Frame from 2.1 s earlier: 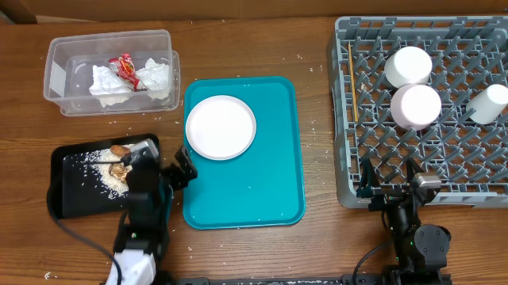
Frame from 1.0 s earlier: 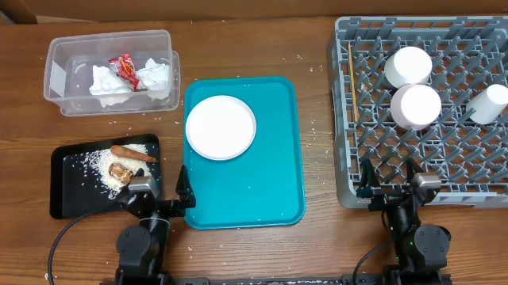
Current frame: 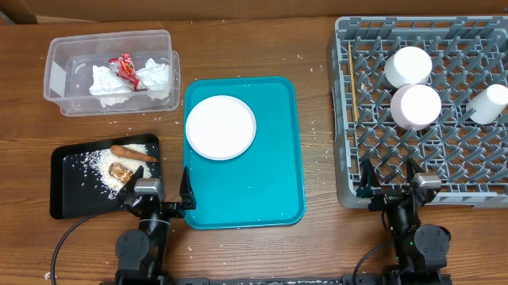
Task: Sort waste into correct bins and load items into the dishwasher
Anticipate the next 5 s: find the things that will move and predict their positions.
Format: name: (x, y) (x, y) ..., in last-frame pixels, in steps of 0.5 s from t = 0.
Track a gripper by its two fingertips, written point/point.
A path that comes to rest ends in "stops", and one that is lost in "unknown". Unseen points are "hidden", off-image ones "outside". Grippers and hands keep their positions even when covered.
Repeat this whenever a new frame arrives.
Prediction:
robot's left gripper: (143, 168)/(185, 168) (143, 168)/(185, 168) (143, 168)/(185, 168) (143, 168)/(185, 168) (143, 168)/(185, 168) (143, 168)/(185, 168) (143, 168)/(185, 168) (140, 168)/(182, 167) (135, 157)/(181, 159) (141, 134)/(190, 145) (200, 82)/(237, 98)
robot's right gripper: (366, 161)/(407, 159) (366, 161)/(407, 159) (366, 161)/(407, 159) (366, 161)/(407, 159) (366, 161)/(407, 159) (366, 161)/(407, 159) (366, 161)/(407, 159) (349, 171)/(377, 154) (362, 163)/(387, 152) (371, 157)/(396, 161) (371, 157)/(396, 162)

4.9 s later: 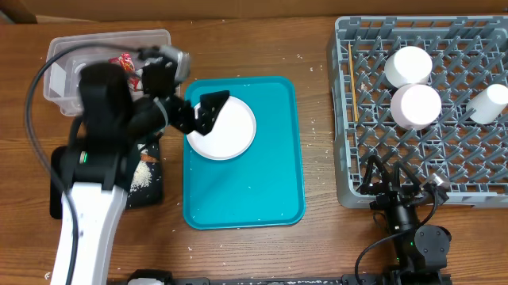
pale pink plate: (221, 127) (221, 127) (221, 127) (221, 127) (221, 127) (221, 127) (221, 127) (221, 127) (221, 127) (226, 119) (278, 67)
robot's left gripper: (190, 72)/(227, 93) (233, 108)/(268, 127) (157, 83)/(201, 78) (53, 122)/(80, 83) (48, 126)/(73, 86) (52, 136)/(78, 96) (54, 138)/(80, 98) (54, 138)/(80, 98) (54, 138)/(80, 98) (54, 138)/(80, 98) (50, 141)/(77, 101)
robot's right gripper: (371, 157)/(396, 162) (371, 157)/(396, 162) (371, 157)/(396, 162) (356, 171)/(377, 154) (398, 152)/(431, 123) (267, 76)/(302, 61) (245, 110)/(280, 102) (242, 124)/(275, 118) (239, 136)/(266, 131) (258, 132)/(258, 132) (322, 55)/(322, 55)

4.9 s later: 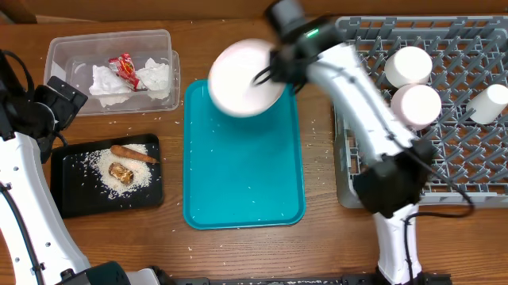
pale pink plate: (247, 78) (383, 31) (394, 39) (391, 47) (385, 52) stops
robot's right gripper: (295, 71)/(295, 71) (439, 33)/(439, 33) (445, 34)/(445, 35) (426, 45)/(426, 45) (402, 55)/(409, 55) (379, 53)/(429, 63) (400, 142)/(454, 159) (392, 184)/(441, 199) (390, 186)/(439, 202) (385, 157)/(433, 163) (374, 155)/(413, 158)

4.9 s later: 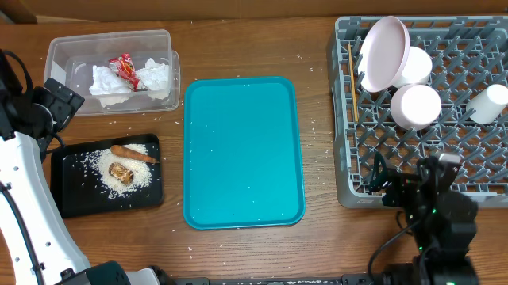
robot's left gripper: (45, 144)/(72, 103) (45, 144)/(72, 103) (45, 144)/(72, 103) (45, 144)/(72, 103) (45, 144)/(72, 103) (46, 149)/(75, 109) (98, 130)/(130, 103) (129, 150)/(164, 136) (136, 168)/(170, 157) (139, 178)/(175, 169) (146, 167)/(187, 168)

